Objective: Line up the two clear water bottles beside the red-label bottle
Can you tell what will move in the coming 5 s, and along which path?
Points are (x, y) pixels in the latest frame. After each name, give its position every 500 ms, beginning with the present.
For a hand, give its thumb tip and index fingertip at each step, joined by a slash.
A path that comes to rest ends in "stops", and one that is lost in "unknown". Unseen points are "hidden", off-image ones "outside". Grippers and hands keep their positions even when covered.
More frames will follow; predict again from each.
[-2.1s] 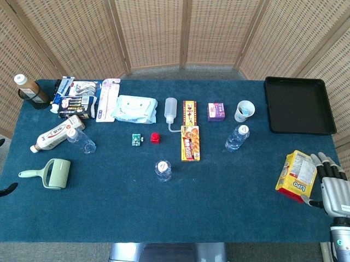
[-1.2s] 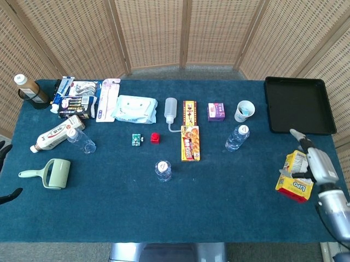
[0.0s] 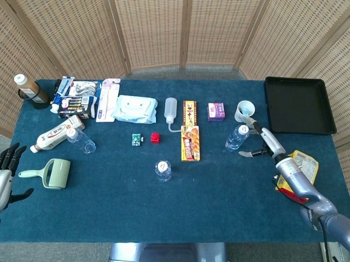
clear water bottle with white cap: (237, 138) (237, 138) (240, 142) (241, 149) (224, 160) (210, 162) (209, 164) (209, 166) (208, 167) (206, 169) (208, 171)
left robot hand: (33, 189)/(26, 146) (31, 188)/(24, 146) (32, 189)/(26, 146) (34, 190)/(28, 148) (36, 192)/(31, 149) (34, 191)/(29, 148) (33, 191)/(29, 148) (35, 193)/(31, 150) (36, 194)/(32, 151) stops
right robot hand: (239, 152)/(239, 115) (231, 148)/(234, 118) (228, 146)/(230, 133) (227, 149)/(230, 143) (208, 164)/(212, 156) (195, 165)/(199, 157) (195, 166)/(198, 159) (195, 168)/(198, 161) (194, 170)/(197, 164) (192, 173)/(194, 163) (194, 177)/(191, 154)

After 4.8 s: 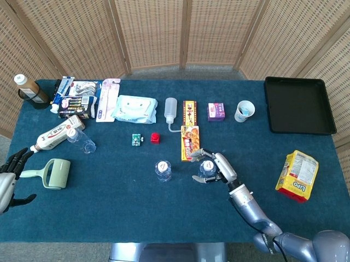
left robot hand: (36, 195)/(33, 152) (37, 195)/(34, 152) (37, 196)/(35, 153) (38, 196)/(36, 153) (38, 196)/(36, 153) (37, 197)/(36, 154) (38, 197)/(36, 154) (37, 197)/(35, 154) (33, 196)/(30, 153) (26, 196)/(18, 152) (31, 181)/(21, 138)
right robot hand: (192, 176)/(189, 156) (197, 179)/(194, 151) (203, 182)/(201, 157) (202, 179)/(204, 163) (199, 178)/(200, 163) (199, 178)/(199, 149) (209, 180)/(208, 145) (222, 182)/(221, 143) (245, 179)/(245, 141) (274, 190)/(276, 153) (277, 196)/(280, 159)

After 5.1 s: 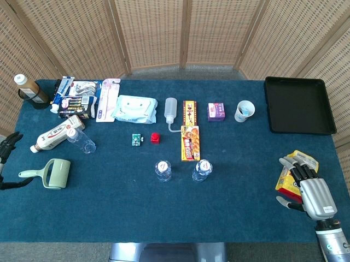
clear water bottle with white cap: (82, 141) (82, 141) (82, 141) (83, 141) (82, 139) (100, 155) (122, 166) (128, 169) (129, 170) stops
left robot hand: (33, 177)/(22, 135) (63, 159)/(54, 121) (82, 156)/(73, 120) (81, 148)/(77, 127) (82, 146)/(78, 128) (96, 163)/(100, 145) (118, 174)/(125, 158) (125, 176)/(130, 157) (126, 177)/(131, 159) (126, 178)/(131, 156) (121, 178)/(126, 145)
right robot hand: (276, 197)/(279, 159) (275, 198)/(277, 160) (270, 201)/(271, 163) (269, 201)/(271, 163) (270, 200)/(272, 163) (270, 200)/(272, 163) (271, 200)/(273, 162) stops

